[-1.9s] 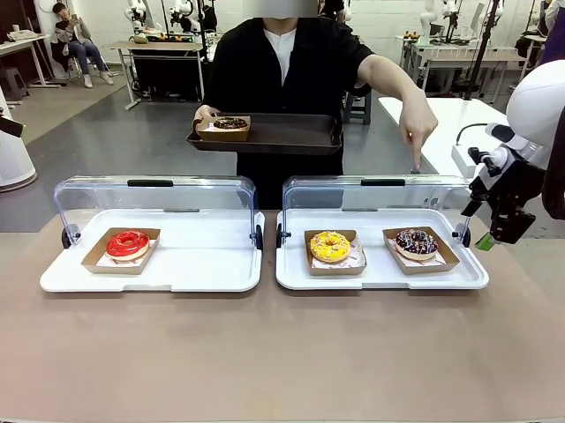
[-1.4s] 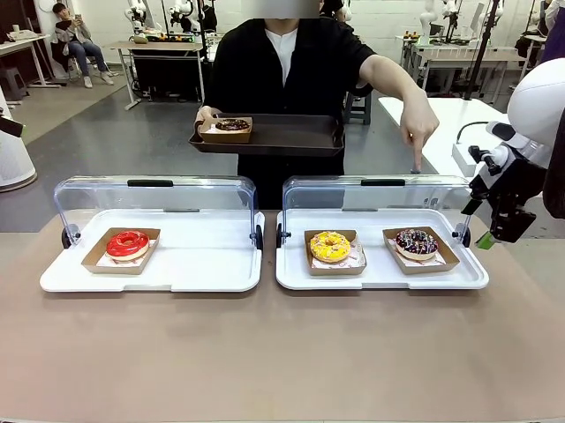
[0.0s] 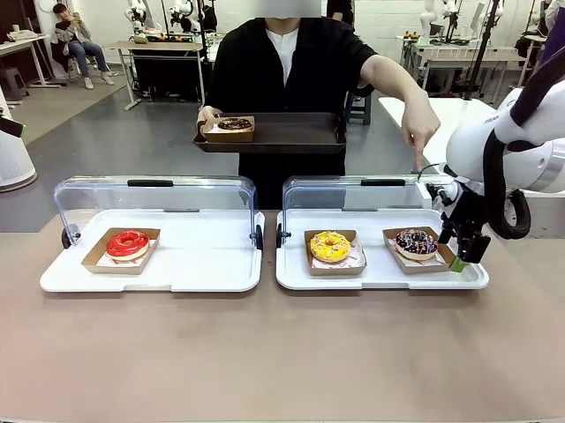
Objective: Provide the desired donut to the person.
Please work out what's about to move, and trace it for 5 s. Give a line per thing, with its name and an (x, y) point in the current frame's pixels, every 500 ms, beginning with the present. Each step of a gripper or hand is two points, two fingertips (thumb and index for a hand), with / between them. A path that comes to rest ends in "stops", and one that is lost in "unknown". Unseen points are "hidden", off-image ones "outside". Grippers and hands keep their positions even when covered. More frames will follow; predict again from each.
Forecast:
boxed chocolate donut with pastel sprinkles: (420, 249) (420, 249) (420, 249) (420, 249) (420, 249) (420, 249) (421, 250) (423, 251) (424, 252) (440, 238) (461, 192)
human hand on the right: (410, 145)/(419, 171) (410, 145)/(419, 171) (410, 145)/(419, 171) (410, 145)/(419, 171) (410, 145)/(419, 171) (409, 145)/(418, 171) (408, 145)/(417, 171) (407, 144)/(417, 170) (406, 144)/(417, 169) (394, 132)/(407, 148) (358, 124)/(366, 138)
robot's right gripper: (443, 244)/(454, 270) (439, 251)/(454, 276) (439, 253)/(455, 278) (440, 253)/(456, 278) (441, 256)/(456, 280) (441, 261)/(454, 282) (443, 267)/(450, 278) (445, 270)/(447, 273) (444, 268)/(444, 268) (465, 249)/(465, 250) (499, 207)/(500, 208)

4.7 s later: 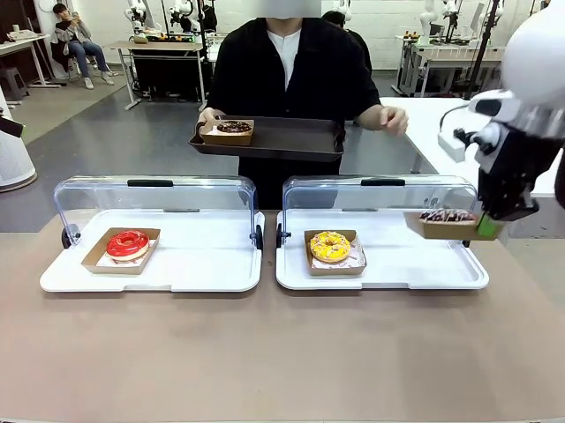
boxed chocolate donut with pastel sprinkles: (453, 225) (467, 171) (460, 151) (456, 139) (456, 139) (456, 139) (456, 139) (422, 117) (367, 109) (334, 134) (328, 142)
boxed chocolate donut with golden sprinkles: (228, 131) (233, 134) (234, 133) (231, 131) (223, 136) (218, 151) (221, 166) (221, 166) (220, 165) stops
dark serving tray with handles: (267, 137) (275, 139) (275, 138) (273, 136) (270, 141) (272, 156) (277, 170) (277, 171) (276, 169) stops
human hand on the left: (213, 121)/(200, 132) (216, 123)/(207, 135) (216, 122)/(206, 134) (213, 119)/(202, 132) (204, 122)/(191, 134) (194, 133)/(182, 147) (192, 145)/(181, 156) stops
human hand on the right: (384, 123)/(398, 133) (341, 125)/(344, 141) (336, 127)/(343, 141) (336, 127)/(344, 140) (343, 131)/(351, 145) (350, 143)/(360, 160) (356, 153)/(367, 168) (357, 154)/(368, 169) (357, 153)/(368, 168) (358, 150)/(368, 165) (361, 149)/(370, 163)
robot's right gripper: (480, 236)/(480, 237) (503, 180)/(504, 181) (484, 142)/(484, 142) (487, 139)/(488, 140) (487, 140)/(488, 141) (487, 140)/(488, 141) (487, 140)/(487, 141) (467, 123)/(468, 124) (388, 102)/(388, 102) (352, 138)/(352, 139) (349, 142)/(349, 143)

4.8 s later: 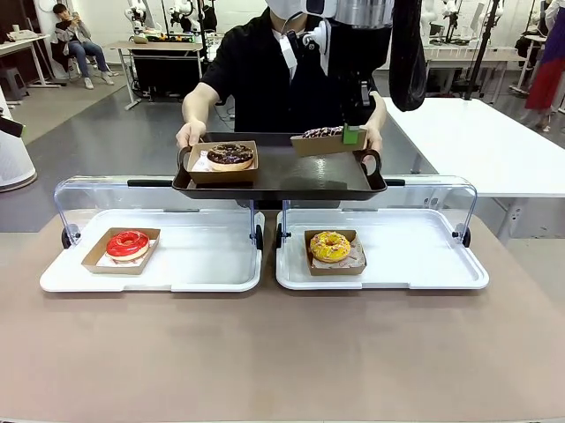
boxed chocolate donut with pastel sprinkles: (328, 142) (328, 143) (324, 148) (318, 156) stops
robot's right gripper: (349, 142)/(349, 142) (349, 142)/(349, 143) (342, 148)/(342, 149) (336, 161)/(336, 162) (336, 165)/(336, 168) (334, 155)/(337, 169) (334, 151)/(338, 174) stops

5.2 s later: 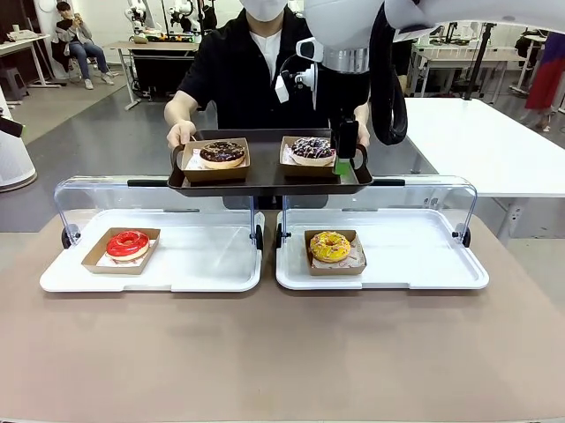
boxed chocolate donut with pastel sprinkles: (313, 156) (330, 144) (375, 126) (411, 119) (439, 118) (452, 127) (465, 135) (472, 140) stops
boxed chocolate donut with golden sprinkles: (216, 160) (242, 145) (307, 135) (379, 133) (441, 135) (466, 145) (490, 155) (504, 161) stops
dark serving tray with handles: (270, 163) (292, 150) (347, 136) (398, 131) (440, 130) (459, 139) (478, 148) (488, 153) stops
human hand on the left: (185, 142)/(176, 152) (210, 131)/(201, 140) (273, 127)/(277, 138) (349, 132)/(355, 141) (417, 139)/(423, 146) (451, 151)/(455, 158) (484, 164)/(487, 170) (501, 171)/(505, 177) (496, 170)/(499, 176) stops
human hand on the right: (356, 144)/(361, 157) (364, 133)/(372, 143) (384, 112)/(396, 122) (398, 107)/(412, 113) (411, 109)/(426, 111) (426, 118)/(437, 118) (440, 128)/(447, 126) (447, 134)/(452, 130) (444, 132)/(453, 128) stops
robot's right gripper: (337, 149)/(340, 172) (367, 105)/(369, 121) (416, 89)/(425, 108) (444, 109)/(452, 128) (457, 105)/(465, 122) (474, 129)/(485, 146) (485, 128)/(497, 144) stops

